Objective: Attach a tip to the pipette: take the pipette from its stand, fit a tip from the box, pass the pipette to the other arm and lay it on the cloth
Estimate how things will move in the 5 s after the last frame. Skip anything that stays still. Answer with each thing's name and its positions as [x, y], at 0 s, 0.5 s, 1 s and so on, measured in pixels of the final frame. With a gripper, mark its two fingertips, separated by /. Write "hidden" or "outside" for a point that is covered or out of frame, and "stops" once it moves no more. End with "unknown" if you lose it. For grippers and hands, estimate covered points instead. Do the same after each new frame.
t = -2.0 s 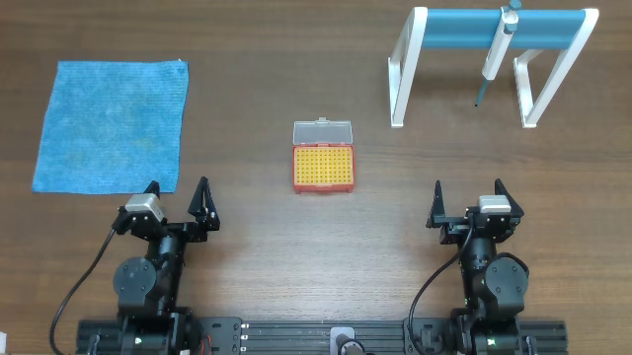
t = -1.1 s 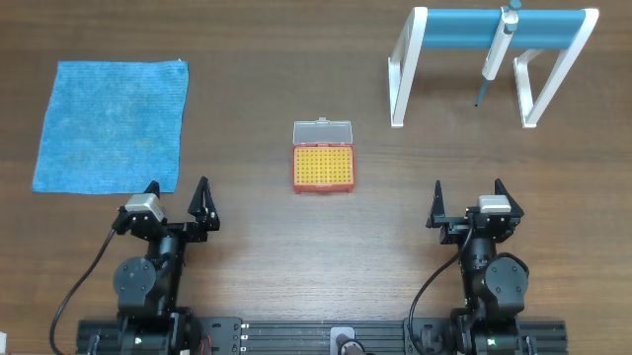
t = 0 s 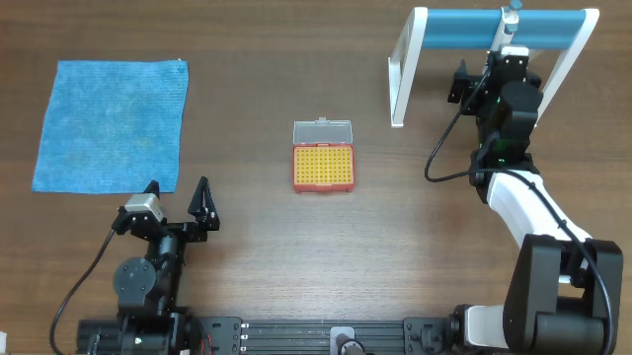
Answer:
white and blue pipette: [499, 47] [499, 47] [501, 47] [495, 50] [480, 56] [431, 81] [381, 105] [332, 129] [327, 122] [323, 115] [318, 113]
yellow pipette tip: [325, 164] [325, 164] [325, 164] [325, 164] [325, 164] [325, 164] [325, 164] [325, 164] [324, 167] [323, 170] [318, 178]
robot's right gripper: [464, 62]/[516, 65] [468, 57]/[519, 61] [491, 56]/[498, 56] [494, 51]/[501, 52] [465, 57]/[473, 57] [353, 143]/[358, 139] [324, 130]/[329, 126] [319, 133]/[324, 129] [317, 131]/[322, 127] [318, 131]/[324, 126] [305, 124]/[310, 120]

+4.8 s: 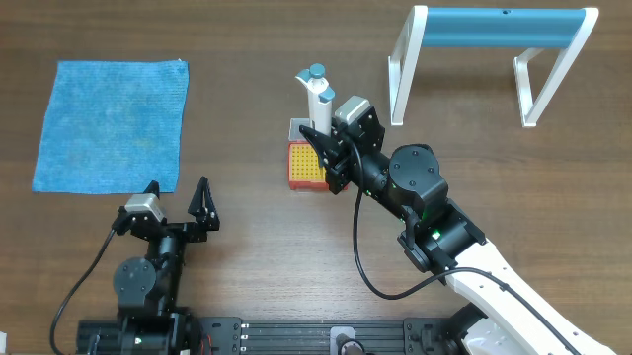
white and blue pipette: [320, 110] [316, 117] [311, 124] [302, 132] [274, 148] [209, 126] [165, 122] [67, 93] [108, 110] [117, 113] [126, 116]
yellow pipette tip: [322, 172] [312, 188] [301, 205] [287, 222] [253, 238] [224, 205] [198, 194] hidden hidden hidden hidden
robot's left gripper: [156, 178]/[201, 175] [222, 192]/[213, 177] [219, 170]/[198, 157] [314, 95]/[308, 100] [324, 118]/[323, 120] [202, 74]/[200, 72] [178, 109]/[181, 103] [58, 48]/[68, 47] [111, 79]/[120, 79] [105, 83]/[132, 82] [31, 21]/[86, 15]
robot's right gripper: [305, 126]/[311, 121] [302, 120]/[308, 116] [297, 133]/[302, 130] [286, 154]/[289, 150] [283, 165]/[302, 144] [384, 129]/[411, 136] [411, 123]/[443, 136] [444, 134]/[479, 155] [450, 134]/[483, 158] [450, 134]/[483, 158] [493, 122]/[534, 147]

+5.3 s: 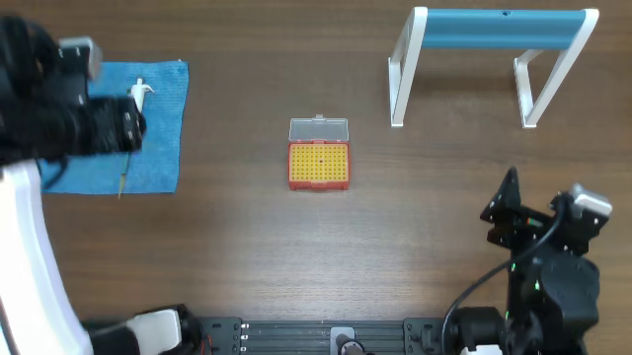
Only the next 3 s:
robot's left gripper: [91, 127]/[144, 121] [122, 234]/[173, 220] [131, 222]/[182, 213] [145, 173]/[191, 168] [146, 179]/[193, 174] stops
robot's right gripper: [511, 173]/[565, 192] [496, 211]/[550, 223] [486, 235]/[538, 244] [485, 235]/[537, 245] [485, 235]/[537, 244] [451, 177]/[500, 176] [440, 183]/[486, 181]

